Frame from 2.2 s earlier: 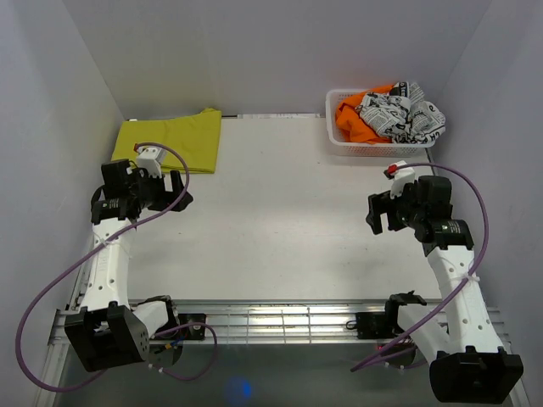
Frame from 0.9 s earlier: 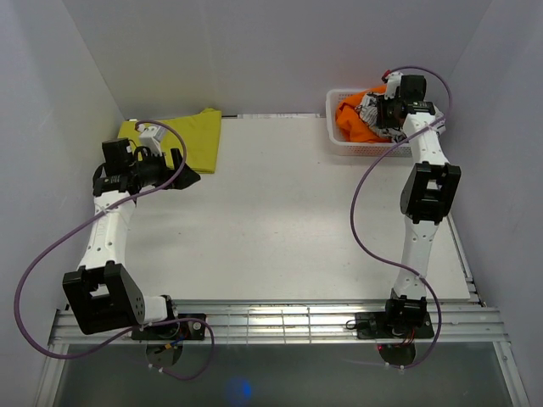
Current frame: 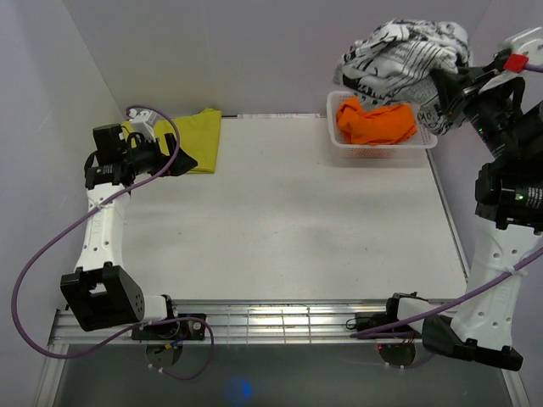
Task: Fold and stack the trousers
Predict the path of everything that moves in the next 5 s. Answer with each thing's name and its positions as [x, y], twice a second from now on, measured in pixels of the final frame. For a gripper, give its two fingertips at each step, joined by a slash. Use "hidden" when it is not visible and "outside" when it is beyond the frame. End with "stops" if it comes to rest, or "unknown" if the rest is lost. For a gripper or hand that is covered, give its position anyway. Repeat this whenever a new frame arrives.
newspaper-print trousers: [405, 66] [335, 177] [312, 214] [297, 226] [298, 200] [284, 195] [255, 219] [255, 216] [280, 206] [302, 205] [276, 228]
robot's left gripper: [177, 161]/[197, 162] [183, 166]/[201, 176] [245, 200]/[255, 221] [253, 242]/[259, 264] [230, 211]/[231, 211] [223, 184]/[223, 185] [184, 199]/[184, 200] [181, 199]/[181, 199] [191, 195]/[191, 195] [241, 167]/[241, 167] [177, 206]/[190, 226]
robot's right gripper: [436, 66]/[441, 63] [320, 196]/[323, 195] [333, 185]/[349, 180] [345, 231]/[362, 223] [354, 199]/[355, 199] [355, 171]/[368, 156] [356, 221]/[372, 199] [338, 218]/[347, 200] [367, 186]/[367, 186] [424, 173]/[437, 154] [381, 224]/[392, 202]

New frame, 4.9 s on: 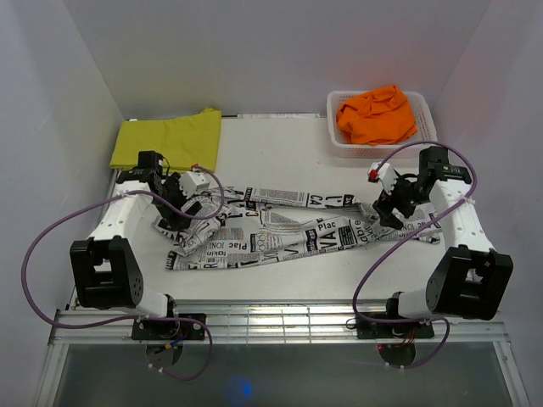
newspaper-print trousers: [276, 228] [276, 228] [276, 228] [268, 226] [262, 218] [263, 209] [263, 210] [263, 211] [263, 213] [261, 209] [256, 219]
robot's left gripper: [175, 206]/[188, 226] [155, 191]/[170, 202] [165, 222]/[165, 223] [139, 200]/[139, 200] [138, 159]/[152, 167] [158, 212]/[171, 229] [176, 252]/[180, 263] [149, 231]/[149, 231] [147, 231]/[147, 231] [148, 232]/[148, 232] [141, 215]/[141, 215]
robot's right gripper: [381, 224]/[391, 202] [370, 207]/[382, 190] [356, 211]/[365, 195] [369, 197]/[370, 197] [362, 171]/[374, 155] [384, 199]/[397, 174] [381, 228]/[389, 204] [397, 220]/[406, 197] [407, 220]/[414, 204] [404, 220]/[404, 220] [425, 220]/[425, 220]

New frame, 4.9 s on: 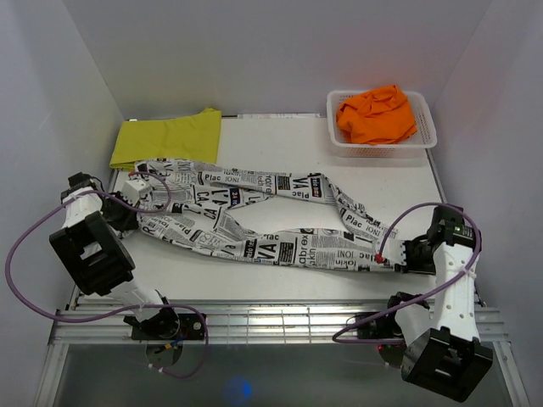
newspaper-print trousers: [255, 217] [263, 226] [263, 226] [265, 226] [273, 222] [260, 237] [259, 239] [259, 239] [265, 233] stops
robot's left gripper: [137, 225]/[137, 225] [139, 236]/[139, 236] [140, 238]/[140, 238] [140, 240]/[140, 240] [128, 247]/[128, 247] [116, 242]/[129, 255] [138, 214]/[151, 228] [143, 220]/[157, 230] [138, 222]/[150, 229] [120, 241]/[134, 248] [133, 215]/[148, 224]
robot's right gripper: [415, 269]/[414, 260] [417, 216]/[422, 200] [385, 233]/[395, 223] [396, 223]/[397, 223] [441, 177]/[441, 177] [427, 187]/[431, 183] [416, 219]/[425, 207] [393, 265]/[396, 258] [426, 241]/[426, 241] [427, 255]/[428, 254] [421, 192]/[425, 187]

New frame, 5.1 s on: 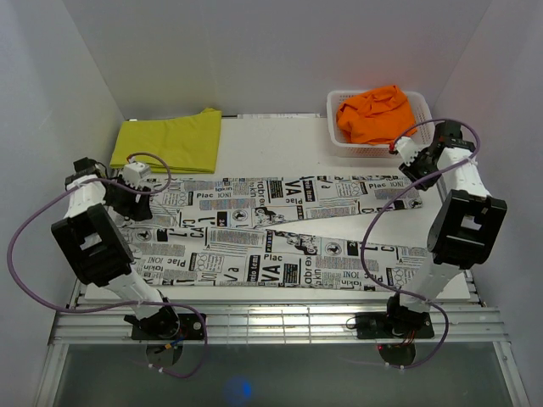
robot's left gripper: [137, 208]/[152, 216] [140, 216]/[154, 220] [141, 215]/[155, 222] [148, 240]/[157, 246] [141, 252]/[145, 253] [126, 232]/[142, 237] [95, 150]/[116, 157] [113, 162]/[131, 168] [128, 172]/[141, 177] [141, 185]/[143, 186] [135, 181]/[143, 193]
robot's right gripper: [415, 188]/[419, 183] [402, 213]/[405, 210] [417, 231]/[422, 225] [414, 259]/[415, 257] [411, 263]/[411, 262] [401, 233]/[405, 224] [399, 187]/[409, 173] [391, 199]/[397, 187] [396, 200]/[396, 200] [402, 200]/[402, 200] [405, 201]/[405, 201]

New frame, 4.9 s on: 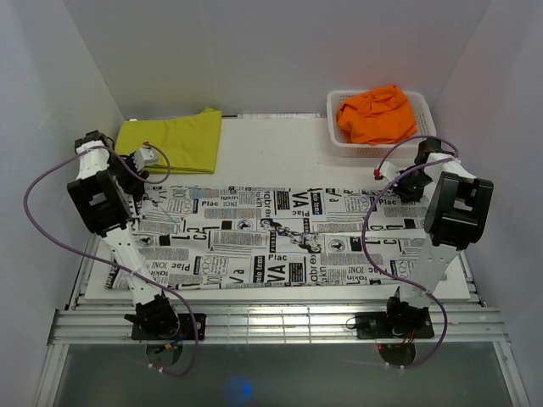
newspaper-print trousers: [265, 237] [265, 237] [268, 228] [268, 209] [269, 199] [277, 215] [273, 231] [265, 230] [265, 230] [266, 228] [269, 225]
robot's left gripper: [140, 181]/[144, 194] [144, 192]/[144, 192] [146, 172]/[146, 172] [136, 135]/[136, 135] [131, 121]/[131, 121] [120, 147]/[120, 147] [127, 203]/[127, 203] [124, 210]/[129, 215] [116, 189]/[132, 204] [141, 213]/[153, 222] [140, 232]/[155, 239]
robot's right gripper: [405, 201]/[405, 201] [405, 201]/[405, 200] [416, 186]/[416, 186] [421, 174]/[421, 173] [434, 158]/[434, 158] [430, 193]/[430, 193] [420, 244]/[420, 244] [413, 270]/[415, 262] [426, 255]/[433, 232] [410, 285]/[414, 269] [421, 228]/[427, 216]

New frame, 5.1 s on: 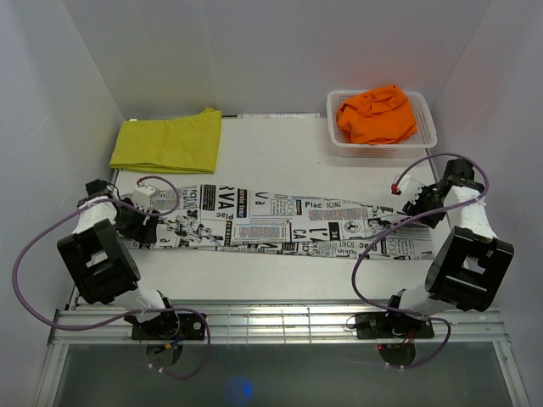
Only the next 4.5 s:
robot's left gripper: [139, 231]/[156, 240] [218, 218]/[223, 234] [206, 236]/[209, 244] [207, 239]/[207, 239] [205, 239]/[205, 239] [205, 237]/[205, 237] [205, 242]/[205, 242] stops
robot's right gripper: [422, 222]/[428, 210] [429, 228]/[434, 214] [425, 242]/[429, 230] [432, 232]/[432, 232] [435, 230]/[440, 219] [432, 232]/[434, 226] [439, 224]/[441, 218] [431, 236]/[433, 222] [434, 222]/[435, 222] [446, 200]/[446, 200]

